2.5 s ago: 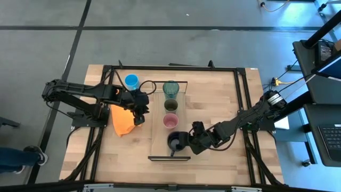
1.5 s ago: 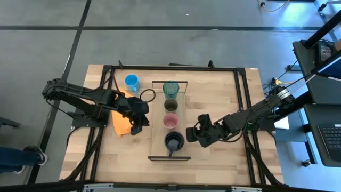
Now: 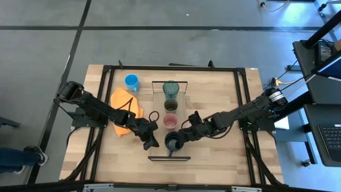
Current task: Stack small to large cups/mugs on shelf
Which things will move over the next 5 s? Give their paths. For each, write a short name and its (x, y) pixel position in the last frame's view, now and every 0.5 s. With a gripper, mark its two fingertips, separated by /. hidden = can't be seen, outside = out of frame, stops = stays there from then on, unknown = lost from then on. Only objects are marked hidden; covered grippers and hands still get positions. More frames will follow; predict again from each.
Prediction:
robot's left gripper: (158, 145)/(159, 147) (162, 139)/(163, 141) (164, 135)/(164, 136) (164, 133)/(165, 135) (162, 139)/(162, 141) (162, 142)/(162, 143) (165, 145)/(165, 147) (166, 141)/(167, 143) (167, 135)/(167, 136) (164, 134)/(165, 136) (160, 136)/(161, 138)
robot's right gripper: (185, 135)/(187, 135) (183, 135)/(185, 134) (182, 135)/(184, 135) (181, 135)/(183, 135) (184, 136)/(186, 135) (182, 137)/(184, 136) (181, 138)/(183, 137) (183, 143)/(185, 142) stops

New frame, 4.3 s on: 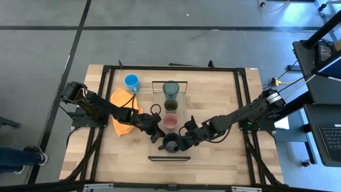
robot's right gripper: (183, 145)/(185, 144) (183, 145)/(185, 144) (183, 145)/(184, 144) (182, 145)/(184, 144) (181, 145)/(183, 144) (181, 144)/(183, 143) (180, 142)/(182, 141) (179, 139)/(181, 138) stops

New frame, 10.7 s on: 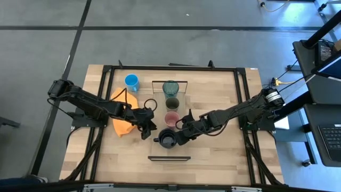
robot's left gripper: (157, 127)/(157, 129) (159, 119)/(160, 121) (160, 118)/(161, 120) (160, 117)/(160, 119) (159, 117)/(160, 118) (159, 116)/(160, 118) (159, 105)/(160, 107) stops
robot's right gripper: (180, 139)/(182, 138) (182, 132)/(184, 131) (183, 121)/(185, 120) (184, 108)/(186, 108) (180, 107)/(182, 107) (177, 107)/(179, 107) (177, 109)/(179, 108) (177, 107)/(179, 107) (176, 108)/(178, 107) (174, 108)/(176, 108) (172, 108)/(174, 107)

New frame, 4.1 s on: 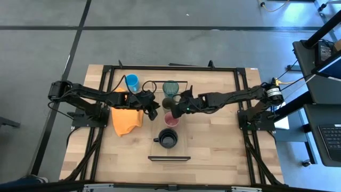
robot's left gripper: (159, 105)/(160, 106) (159, 105)/(160, 106) (159, 105)/(160, 107) (159, 106)/(160, 107) (161, 119)/(162, 121) (164, 121)/(164, 123) (166, 121)/(166, 123) (167, 118)/(168, 120) (165, 121)/(165, 123) (159, 132)/(160, 134) (159, 134)/(159, 136)
robot's right gripper: (176, 108)/(178, 107) (174, 109)/(175, 108) (172, 108)/(174, 107) (177, 111)/(179, 111) (180, 117)/(182, 116) (180, 121)/(182, 120) (178, 120)/(180, 120) (182, 120)/(184, 120) (183, 123)/(185, 122) (182, 133)/(184, 132) (177, 139)/(179, 139)

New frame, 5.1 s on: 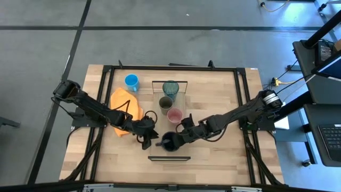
black mug: (170, 141) (169, 139) (168, 136) (167, 133) stops
robot's left gripper: (158, 135)/(159, 137) (159, 135)/(159, 137) (158, 135)/(159, 137) (157, 134)/(157, 136) (152, 137)/(152, 139) (155, 138)/(155, 140) (155, 137)/(155, 139) stops
robot's right gripper: (177, 140)/(179, 140) (175, 138)/(177, 138) (174, 134)/(176, 134) (174, 130)/(176, 130) (174, 130)/(175, 129) (174, 130)/(176, 129) (174, 130)/(176, 129) (174, 130)/(176, 130) (174, 131)/(176, 131) (173, 131)/(176, 131) (178, 127)/(181, 126)

